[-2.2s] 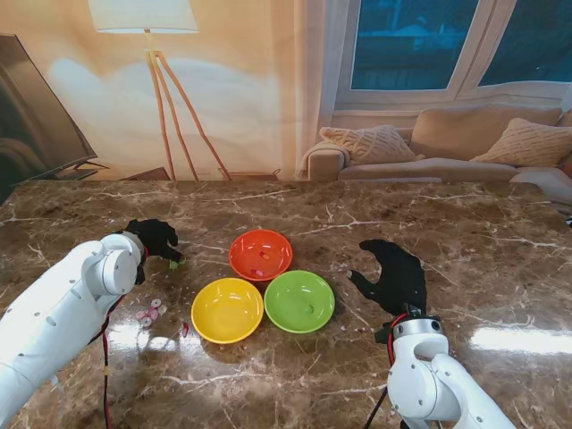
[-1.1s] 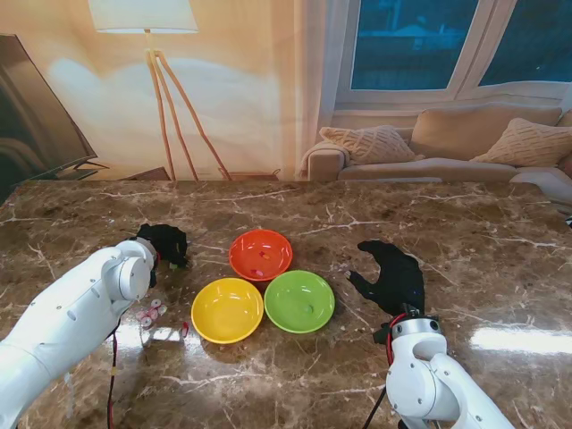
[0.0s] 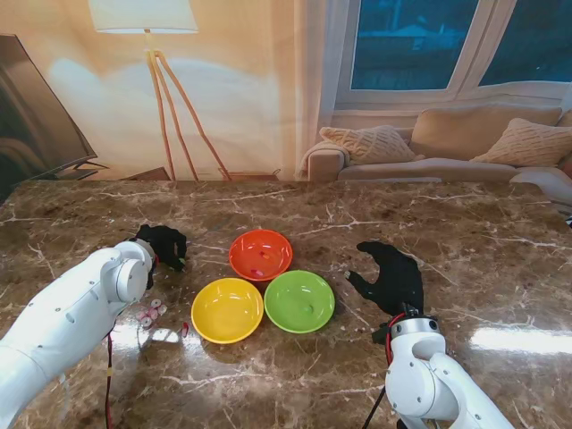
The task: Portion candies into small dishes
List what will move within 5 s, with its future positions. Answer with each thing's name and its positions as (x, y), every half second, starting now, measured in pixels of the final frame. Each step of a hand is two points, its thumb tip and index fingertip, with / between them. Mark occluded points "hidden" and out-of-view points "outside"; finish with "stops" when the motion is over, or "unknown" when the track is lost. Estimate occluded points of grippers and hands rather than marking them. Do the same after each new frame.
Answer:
round green candy: (182, 261) (183, 257) (183, 254) (183, 250) (211, 243) (242, 249) (281, 273) (292, 289) (299, 311) (304, 318) (306, 317)
left hand: (183, 269)/(181, 257) (184, 265)/(182, 253) (185, 262)/(183, 250) (186, 258)/(184, 246) (214, 252)/(213, 238) (245, 258)/(244, 244) (283, 283)/(283, 268) (290, 294)/(292, 279) (290, 294)/(293, 278) (251, 270)/(251, 253) (198, 256)/(197, 240)

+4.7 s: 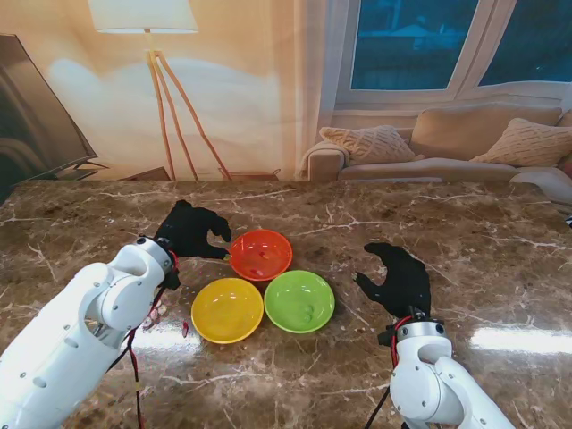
left hand: (229, 256)/(228, 240) (181, 256)/(180, 240) (165, 265)/(161, 251) (167, 268)/(161, 254) (174, 268)/(169, 256) (176, 269)/(173, 259) stops

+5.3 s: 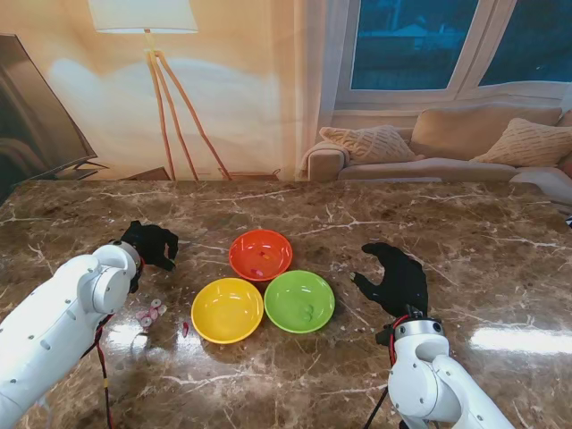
round green candy: (173, 261) (230, 260) (279, 262) (293, 275) (299, 283) (299, 296) (299, 303) stops
left hand: (173, 268)/(172, 258) (230, 268)/(230, 256) (280, 270)/(281, 257) (294, 282)/(295, 270) (297, 289)/(299, 276) (286, 283)/(288, 266) (251, 281)/(254, 259) (172, 287)/(176, 255) (153, 319)/(156, 279) (154, 328)/(156, 292) (153, 324)/(158, 300)

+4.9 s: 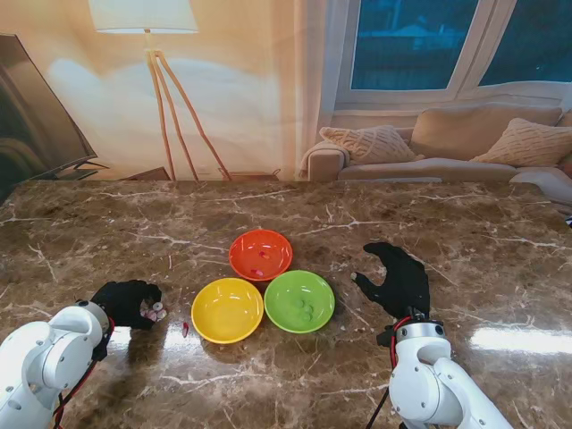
cluster of pink and white candies: (153, 312) (152, 310) (149, 306) (146, 302) (160, 293) (196, 284) (224, 294) (234, 312) (238, 319) stops
left hand: (154, 325)/(158, 299) (151, 319)/(159, 301) (148, 314)/(155, 298) (145, 309)/(151, 296) (158, 299)/(165, 287) (194, 287)/(203, 277) (222, 296)/(230, 287) (227, 301)/(235, 291) (195, 297)/(204, 288) (165, 312)/(176, 305) (162, 330)/(176, 324)

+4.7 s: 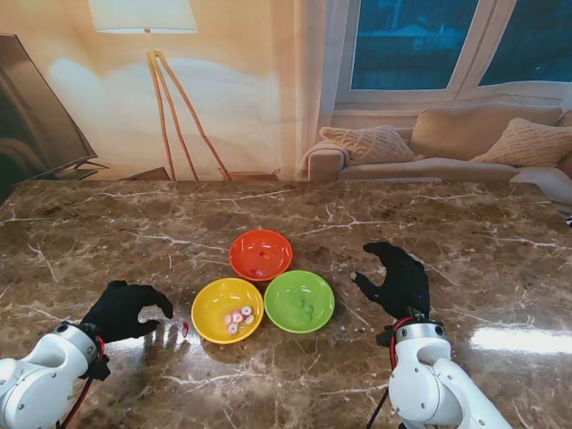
red and pink gummy candy: (185, 329) (185, 329) (185, 329) (184, 329) (178, 332) (174, 332) (173, 332) (172, 332) (173, 329) (171, 328) (168, 325)
left hand: (159, 323)/(171, 316) (164, 334)/(179, 328) (167, 332)/(187, 329) (173, 329)/(190, 326) (171, 331)/(185, 331) (170, 334)/(179, 328) (171, 334)/(176, 329) (170, 332)/(175, 328) (171, 329)/(175, 324) (168, 328)/(173, 324) (166, 325)/(170, 321)

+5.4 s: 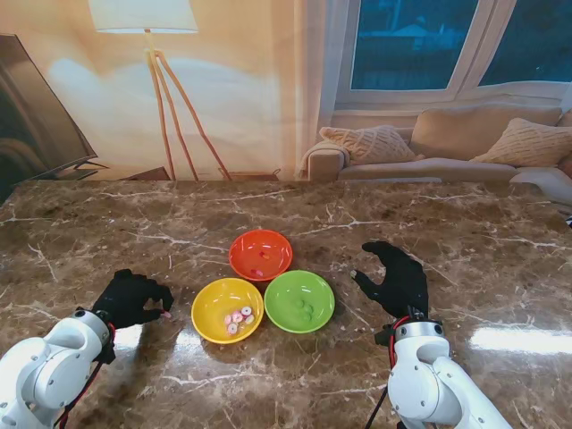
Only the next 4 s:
red and pink gummy candy: (165, 314) (186, 264) (219, 244) (243, 243) (257, 253) (257, 259) stops
left hand: (164, 314)/(167, 309) (185, 263)/(188, 259) (218, 243)/(221, 239) (242, 242)/(245, 238) (249, 243)/(256, 237) (247, 239)/(253, 231) (235, 239)/(235, 221) (227, 260)/(223, 237) (226, 267)/(226, 247)
right hand: (352, 273)/(363, 246) (355, 272)/(366, 245) (358, 271)/(369, 244) (360, 270)/(371, 243) (361, 270)/(372, 243) (361, 270)/(372, 243) (359, 273)/(367, 245) (357, 273)/(362, 244) (341, 274)/(349, 247)

